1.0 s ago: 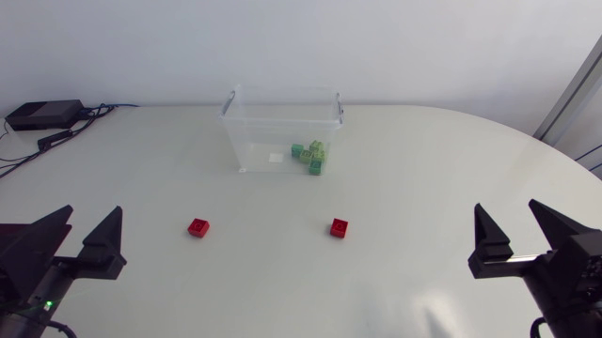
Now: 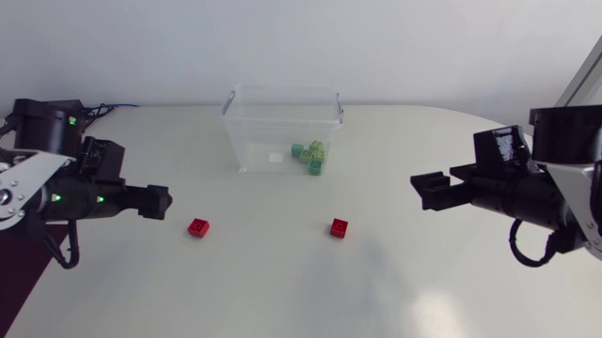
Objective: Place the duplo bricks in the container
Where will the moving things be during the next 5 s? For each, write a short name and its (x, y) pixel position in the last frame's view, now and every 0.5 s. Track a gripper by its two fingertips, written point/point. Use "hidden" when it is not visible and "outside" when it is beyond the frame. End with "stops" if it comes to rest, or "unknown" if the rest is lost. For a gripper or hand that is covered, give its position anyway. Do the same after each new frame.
red duplo brick: (198, 228) (198, 228) hidden hidden (216, 138) (229, 108) (244, 118) (246, 140) (248, 162) stops
red duplo brick: (339, 228) (339, 228) (339, 228) (335, 231) (337, 215) (331, 163) (324, 134) (315, 141) (307, 149) (286, 152) (274, 154)
robot's left gripper: (134, 200)/(175, 206) (167, 219)/(200, 231) (188, 231)/(209, 241) (204, 228)/(213, 233) (212, 161)/(222, 164) (233, 105)/(243, 107) (226, 90)/(254, 95) (167, 57)/(208, 61) (88, 86)/(139, 92) (17, 115)/(80, 120) (8, 141)/(74, 148)
robot's right gripper: (406, 184)/(448, 176) (368, 214)/(396, 195) (343, 237)/(358, 210) (334, 247)/(340, 232) (340, 236)/(343, 226) (329, 176)/(335, 167) (323, 130)/(331, 122) (317, 109)/(326, 103) (304, 112)/(327, 96) (350, 92)/(388, 69) (430, 126)/(481, 102)

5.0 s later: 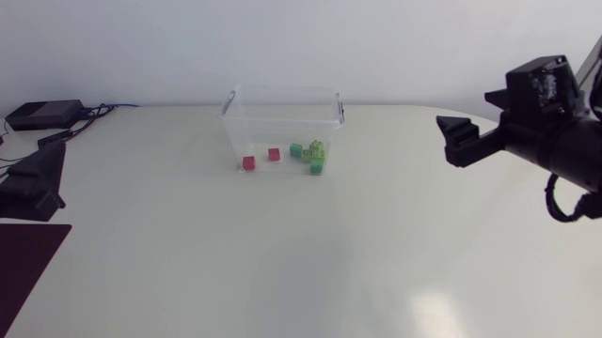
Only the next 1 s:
robot's left gripper: (8, 141)/(74, 148) (6, 168)/(73, 172) (46, 192)/(104, 195)
robot's right gripper: (430, 126)/(481, 102) (481, 166)/(543, 146) (477, 196)/(537, 186)

